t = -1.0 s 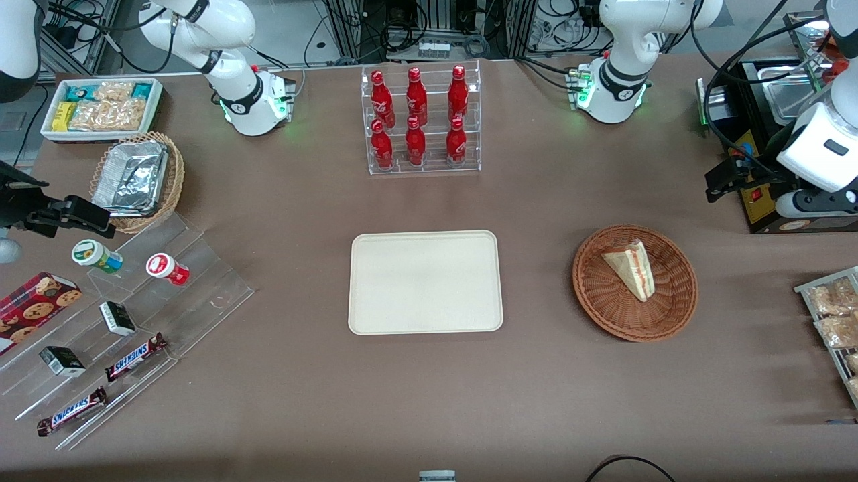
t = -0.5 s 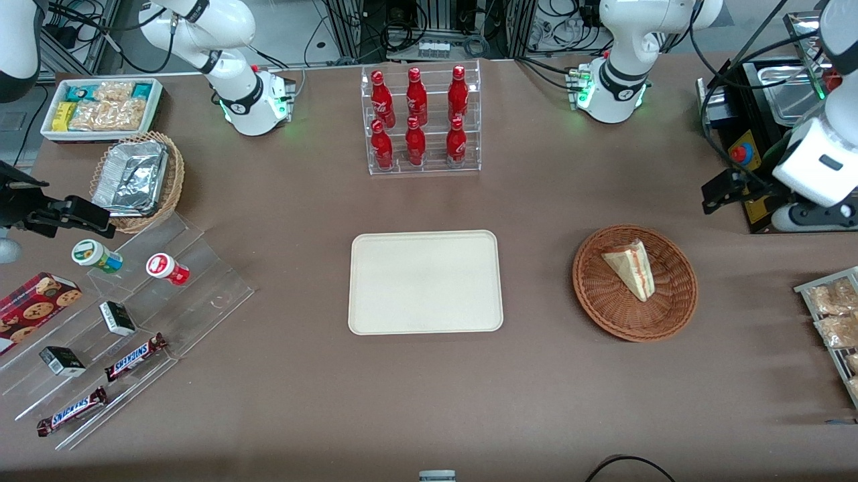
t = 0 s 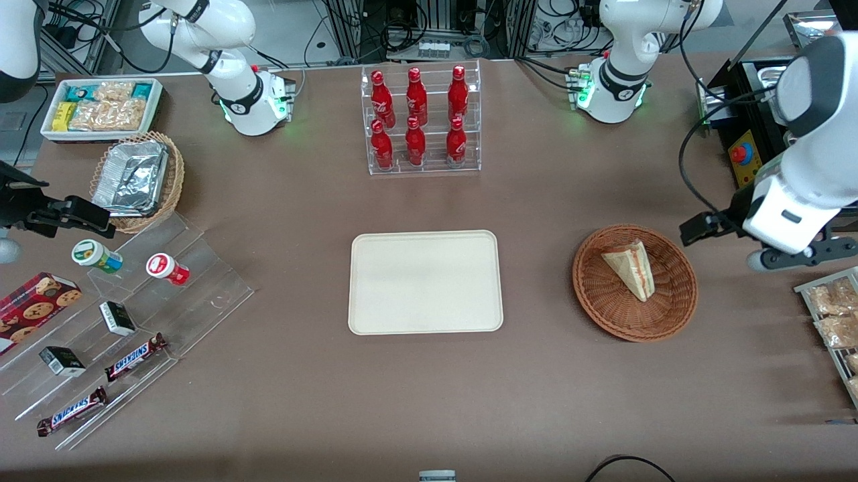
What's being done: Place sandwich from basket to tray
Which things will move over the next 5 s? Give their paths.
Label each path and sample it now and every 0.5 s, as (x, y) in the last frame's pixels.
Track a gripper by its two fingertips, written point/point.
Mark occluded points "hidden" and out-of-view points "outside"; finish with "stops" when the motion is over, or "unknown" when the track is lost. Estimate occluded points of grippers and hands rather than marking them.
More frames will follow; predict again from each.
wrapped triangular sandwich: (631, 269) (631, 269) (631, 269) (631, 269) (631, 269) (631, 270) (631, 271) (631, 272) (603, 264) (562, 260) (510, 264)
gripper: (685, 242)/(734, 233) (661, 272)/(699, 254) (647, 272)/(681, 252) (635, 271)/(666, 251) (626, 268)/(655, 248) (620, 270)/(647, 250) (616, 270)/(638, 255) (623, 266)/(632, 260) (617, 250)/(623, 247) (557, 239)/(563, 238) (501, 245)/(508, 245)

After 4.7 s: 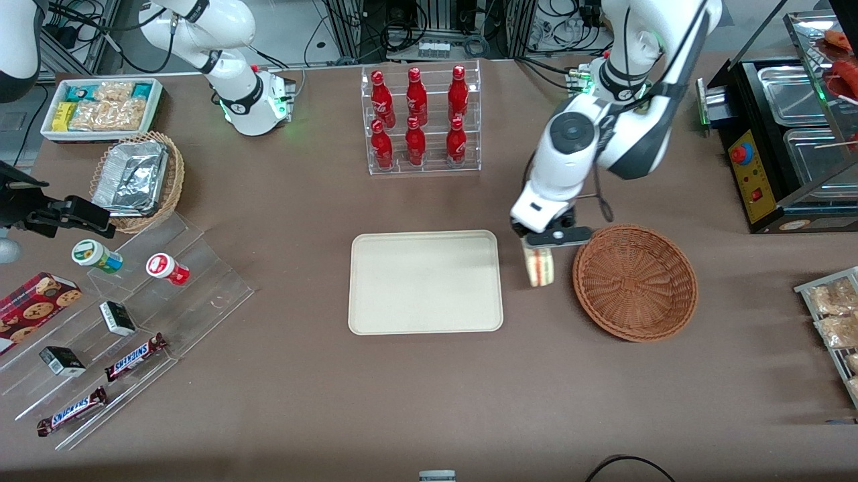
wrapped triangular sandwich: (539, 261) (486, 266) (473, 269) (467, 272) (461, 274) stops
gripper: (534, 240)/(540, 240) (480, 248)/(487, 248) (470, 250)/(476, 250) (461, 254)/(468, 255) (460, 260)/(466, 260) (455, 267)/(467, 267) (440, 270)/(475, 272) (458, 278)/(497, 280) (533, 282)/(577, 281) (618, 260)/(666, 258) (667, 243)/(718, 237)

